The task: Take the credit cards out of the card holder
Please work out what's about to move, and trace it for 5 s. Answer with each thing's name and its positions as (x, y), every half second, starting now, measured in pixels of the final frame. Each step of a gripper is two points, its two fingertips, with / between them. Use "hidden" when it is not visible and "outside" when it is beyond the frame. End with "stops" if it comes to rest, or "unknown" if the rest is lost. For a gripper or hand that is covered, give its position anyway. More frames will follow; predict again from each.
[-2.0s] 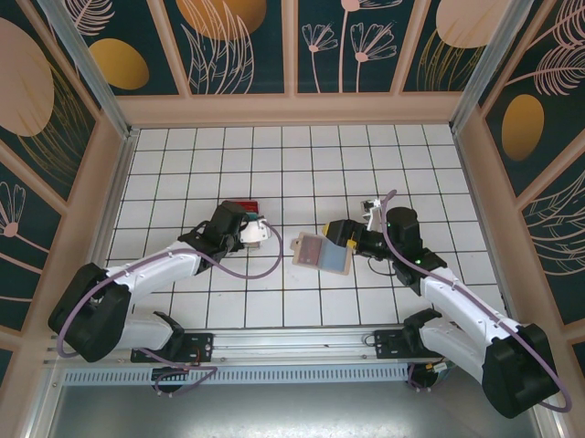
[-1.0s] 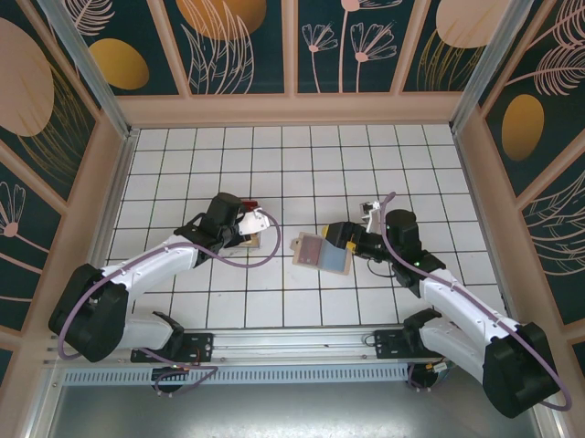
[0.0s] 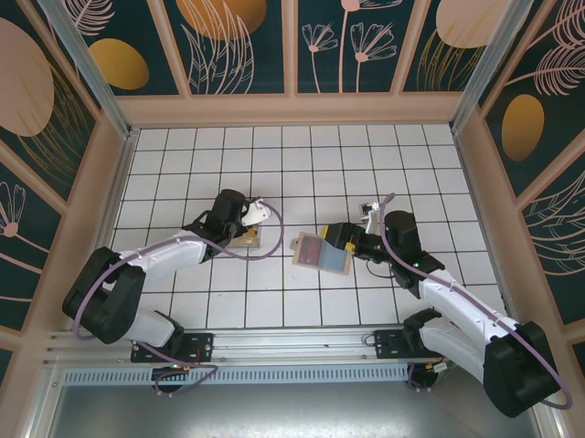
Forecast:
robot's left gripper: (238, 197)/(245, 212) (237, 182)/(249, 203) (225, 160)/(257, 177) (241, 185)/(264, 187) (272, 221)/(291, 219) (300, 250)/(316, 250) (301, 250)/(317, 251) (303, 252)/(319, 253) (306, 252)/(323, 254) (308, 253)/(329, 255) (309, 252)/(336, 254)
robot's right gripper: (324, 228)/(339, 232) (325, 230)/(341, 235) (337, 239)/(351, 244) (352, 254)/(353, 254) (352, 259)/(353, 259) stops

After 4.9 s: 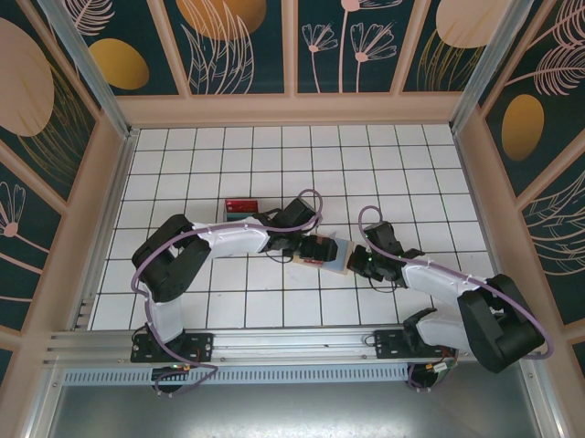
robot's left gripper: (309, 252)/(336, 254) (307, 251)/(334, 255) (306, 246)/(333, 251) (305, 247)/(309, 247) (302, 249)/(304, 249) stops
robot's right gripper: (352, 259)/(352, 259) (352, 259)/(352, 259) (352, 259)/(352, 259) (343, 243)/(343, 243) (325, 244)/(325, 244) (320, 247)/(322, 248) stops

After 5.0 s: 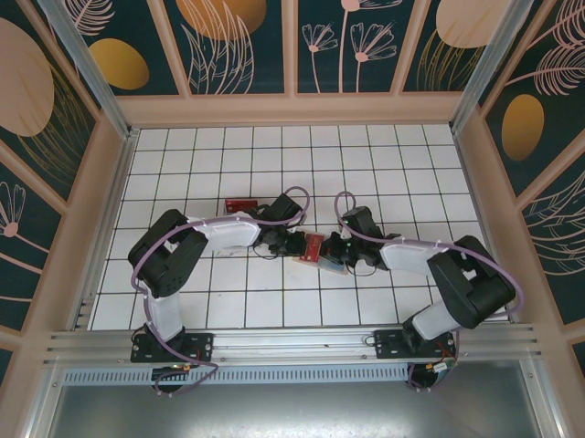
red credit card: (311, 248) (321, 251) (319, 249) (331, 251) (344, 245) (337, 222) (323, 215) (319, 214) (317, 214) (312, 212) (280, 203)
robot's left gripper: (302, 250)/(305, 250) (304, 251)/(307, 251) (304, 251)/(307, 252) (304, 251)/(306, 251) (302, 245)/(312, 246) (307, 205)/(316, 202) (315, 213)/(320, 210) (310, 213)/(315, 210) (313, 213)/(316, 211) (314, 210)/(314, 210) (277, 199)/(278, 199)
robot's right gripper: (320, 248)/(321, 248) (331, 252)/(331, 253) (326, 249)/(327, 249) (339, 251)/(339, 251) (353, 247)/(353, 247) (344, 221)/(344, 221) (328, 214)/(328, 214) (327, 213)/(327, 213) (325, 214)/(325, 214) (321, 217)/(332, 220) (320, 218)/(338, 222)

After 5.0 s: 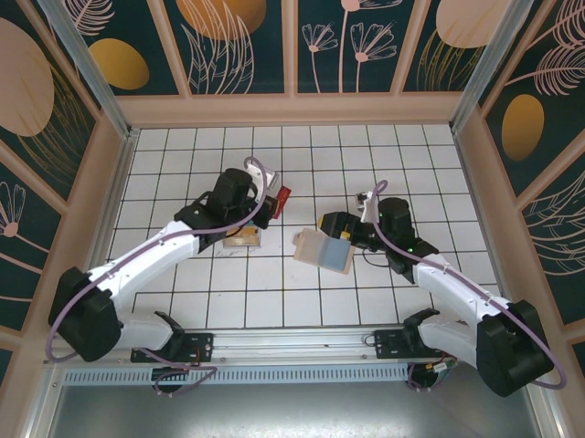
red credit card: (280, 203) hidden hidden hidden hidden hidden hidden (241, 205) stops
robot's left gripper: (277, 199)/(277, 199) (250, 205)/(251, 205) (241, 205)/(241, 206) (245, 206)/(245, 207) (243, 202)/(245, 208) (239, 194)/(241, 201) (235, 176)/(247, 197) (193, 169)/(230, 176) (146, 221)/(179, 205) (125, 226)/(154, 208) (137, 204)/(167, 190)
robot's right gripper: (320, 218)/(338, 222) (318, 218)/(336, 222) (318, 217)/(337, 222) (318, 216)/(338, 221) (318, 217)/(338, 222) (319, 218)/(338, 222) (321, 219)/(341, 223) (340, 206)/(367, 214) (391, 200)/(423, 210) (410, 200)/(441, 211) (405, 193)/(436, 201)

